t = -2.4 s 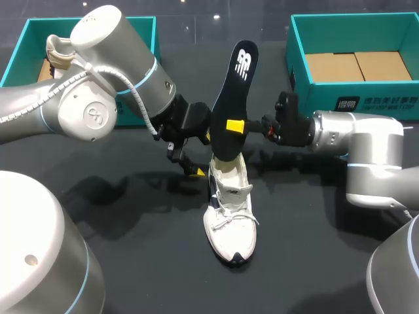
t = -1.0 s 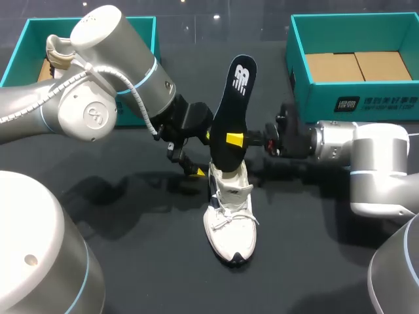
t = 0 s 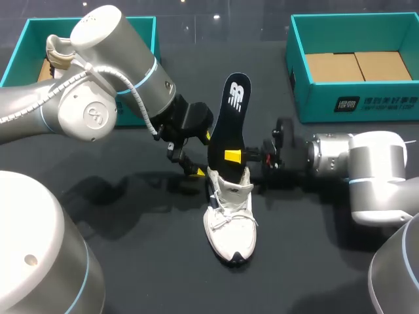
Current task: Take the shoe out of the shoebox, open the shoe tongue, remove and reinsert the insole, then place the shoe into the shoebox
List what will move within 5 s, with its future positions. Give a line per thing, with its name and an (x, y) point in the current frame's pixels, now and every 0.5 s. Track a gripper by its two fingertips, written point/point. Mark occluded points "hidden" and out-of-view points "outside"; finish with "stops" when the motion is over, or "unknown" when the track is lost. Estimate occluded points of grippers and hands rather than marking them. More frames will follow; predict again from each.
black insole: (230, 133) (231, 140) (232, 143) (232, 142) (232, 141) (232, 140) (232, 143) (232, 153) (232, 162) stops
robot's right gripper: (224, 155)/(224, 154) (224, 166)/(224, 166) (224, 166)/(224, 165) (225, 163)/(224, 160) (225, 155)/(224, 151) (224, 148)/(223, 143) (223, 141)/(223, 140) (223, 154)/(223, 153) (220, 165)/(220, 164) (218, 159)/(217, 155) (219, 145)/(218, 142)

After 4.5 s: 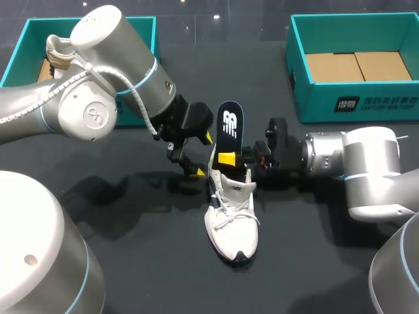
white sneaker: (231, 202) (231, 202) (231, 202) (231, 202) (231, 202) (231, 202) (231, 202) (235, 200) (240, 198) stops
black insole: (231, 162) (232, 163) (232, 171) (232, 181) (232, 181) (232, 185) (232, 194) (235, 198) (241, 198) (241, 200) (241, 202)
robot's right gripper: (218, 159)/(217, 155) (219, 145)/(218, 142) (222, 150)/(222, 149) (219, 162)/(219, 161) (220, 152)/(220, 148) (221, 144)/(221, 144) (220, 160)/(220, 160) (218, 155)/(218, 151) (219, 148)/(218, 145) (221, 156)/(221, 155) (216, 159)/(216, 156)

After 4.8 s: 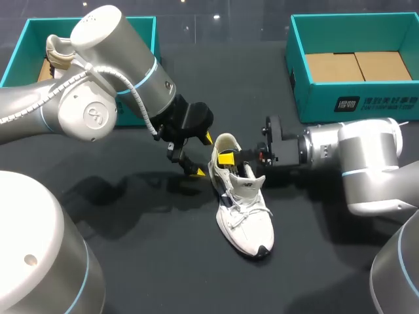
robot's left gripper: (208, 146)/(201, 175) (208, 145)/(201, 173) (205, 144)/(198, 173) (192, 138)/(186, 168) (174, 133)/(167, 163) (159, 123)/(151, 153) (143, 114)/(133, 145) (134, 108)/(121, 138) (119, 106)/(102, 135) (115, 104)/(95, 131) (115, 104)/(95, 131)
robot's right gripper: (218, 159)/(218, 159) (214, 155)/(215, 150) (217, 151)/(220, 146) (227, 137)/(230, 132) (234, 126)/(239, 123) (243, 112)/(248, 112) (244, 110)/(244, 110) (240, 113)/(240, 113) (226, 130)/(226, 130) (224, 146)/(224, 146) (232, 155)/(232, 155)

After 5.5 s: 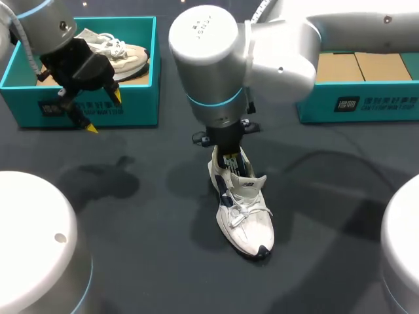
robot's right gripper: (230, 156)/(230, 156) (240, 166)/(240, 166) (238, 168)/(238, 168) (233, 161)/(233, 161) (233, 169)/(233, 169) (222, 164)/(222, 164) (227, 170)/(227, 170) (231, 170)/(231, 170) (234, 165)/(235, 165) (236, 177)/(239, 176) (224, 181)/(251, 172)

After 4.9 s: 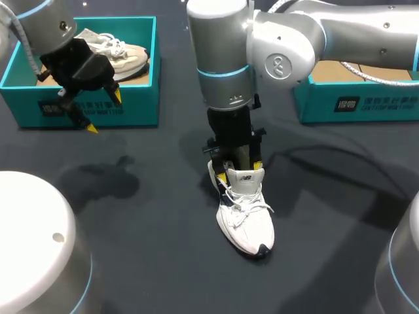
robot's right gripper: (227, 181)/(249, 173) (222, 184)/(255, 173) (224, 191)/(259, 181) (231, 199)/(268, 192) (234, 216)/(274, 211) (240, 209)/(264, 204) (242, 191)/(253, 188) (242, 184)/(248, 182) (238, 178)/(244, 176) (232, 179)/(238, 177) (231, 176)/(237, 174)

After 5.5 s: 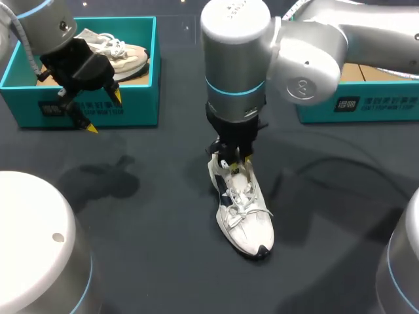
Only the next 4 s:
robot's right gripper: (233, 168)/(240, 164) (227, 155)/(237, 141) (226, 165)/(232, 130) (231, 148)/(223, 116) (227, 143)/(217, 114) (227, 144)/(218, 117) (230, 154)/(220, 128) (230, 160)/(219, 135) (230, 159)/(222, 141)

